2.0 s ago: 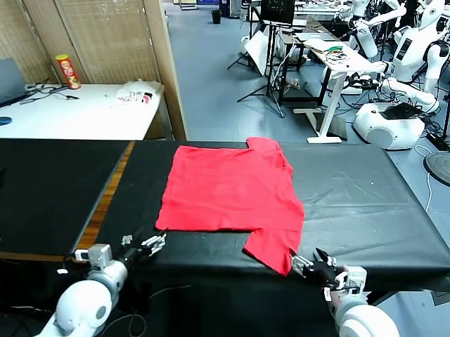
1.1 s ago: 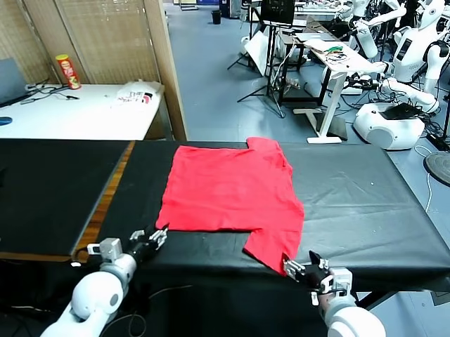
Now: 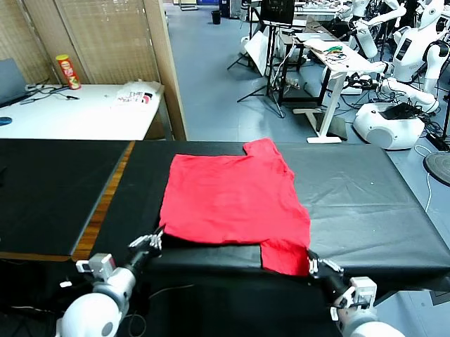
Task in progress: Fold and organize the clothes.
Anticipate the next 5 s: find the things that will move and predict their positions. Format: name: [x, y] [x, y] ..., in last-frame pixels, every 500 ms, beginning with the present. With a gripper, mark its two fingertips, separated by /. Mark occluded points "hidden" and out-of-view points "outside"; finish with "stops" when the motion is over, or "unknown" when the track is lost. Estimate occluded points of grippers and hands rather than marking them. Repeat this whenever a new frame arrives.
red T-shirt: [238, 201] [236, 192] [233, 186] [232, 184] [232, 184] [231, 185] [232, 199] [231, 214] stops
robot's left gripper: [165, 224]/[167, 224] [165, 199]/[167, 199] [164, 193]/[166, 193] [154, 195]/[170, 195] [153, 207]/[176, 207] [164, 211]/[167, 211] [158, 225]/[160, 226] [151, 242]/[158, 244] [139, 221]/[166, 224] [148, 171]/[172, 172] [159, 172]/[180, 172]
robot's right gripper: [308, 226]/[306, 227] [300, 198]/[298, 198] [294, 184]/[289, 185] [310, 206]/[286, 210] [302, 219]/[286, 222] [301, 222]/[299, 222] [313, 246]/[310, 246] [320, 261]/[296, 266] [317, 208]/[291, 211] [306, 161]/[283, 163] [288, 163]/[268, 164]

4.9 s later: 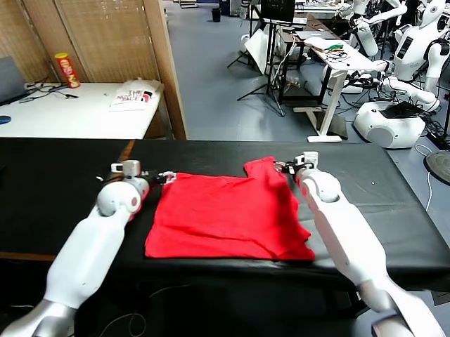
red T-shirt: [231, 214] [231, 214] [231, 214] [230, 213] [229, 218] [229, 227] [228, 231] [228, 232] [228, 232] [227, 227] [225, 227]
robot's left gripper: [157, 172]/[178, 172] [164, 175]/[184, 174] [174, 173]/[178, 173] [171, 172]/[172, 172] [163, 185]/[164, 185] [158, 213]/[160, 213] [157, 224]/[160, 224] [147, 204]/[169, 207] [153, 206]/[176, 205] [160, 197]/[162, 197] [148, 192]/[167, 193]
robot's right gripper: [291, 160]/[270, 161] [287, 169]/[267, 169] [275, 168]/[273, 168] [282, 160]/[280, 160] [295, 182]/[293, 182] [296, 216]/[294, 216] [297, 222]/[287, 224] [321, 198]/[296, 200] [302, 203]/[287, 203] [296, 204]/[294, 204] [313, 201]/[288, 201]

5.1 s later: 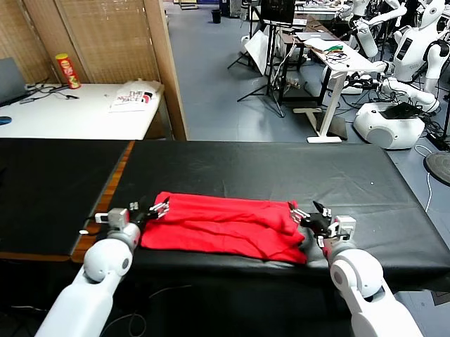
red T-shirt: [225, 227] [210, 224] [195, 221] [185, 219] [192, 219] [198, 219] [202, 220] [202, 220] [203, 220] [203, 220] [169, 210]
robot's left gripper: [147, 195]/[169, 196] [147, 210]/[171, 209] [156, 216]/[164, 216] [120, 200]/[123, 201] [161, 203]/[164, 204] [209, 201]/[212, 201] [216, 204]/[222, 204] [183, 198]/[206, 195] [156, 213]/[176, 206] [163, 220]/[176, 211] [162, 212]/[164, 211]
robot's right gripper: [313, 201]/[288, 201] [311, 199]/[285, 200] [311, 198]/[285, 199] [312, 198]/[286, 199] [313, 203]/[287, 204] [315, 204]/[289, 205] [306, 207]/[280, 208] [293, 207]/[267, 211] stops

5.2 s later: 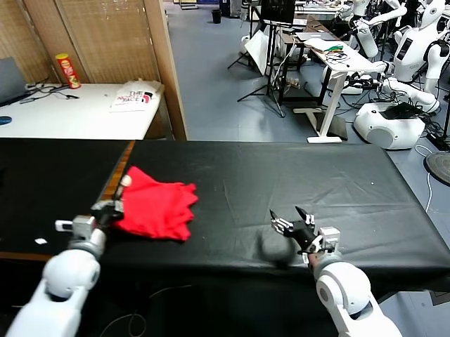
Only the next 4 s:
red T-shirt: [155, 206] [130, 199] [158, 207] [180, 214] [191, 213] [203, 211] [210, 211] stops
robot's left gripper: [141, 201]/[143, 201] [100, 174]/[103, 175] [178, 198]/[180, 199] [193, 197]/[218, 201] [161, 185]/[191, 190] [152, 188]/[182, 193] [151, 193]/[180, 198] [150, 213]/[178, 218] [145, 221]/[174, 227]
robot's right gripper: [295, 206]/[270, 209] [293, 207]/[268, 209] [295, 208]/[270, 211] [276, 213]/[253, 216] [225, 219]/[203, 223] [224, 210]/[222, 211] [277, 194]/[256, 199] [308, 216]/[279, 219] [318, 241]/[289, 242]

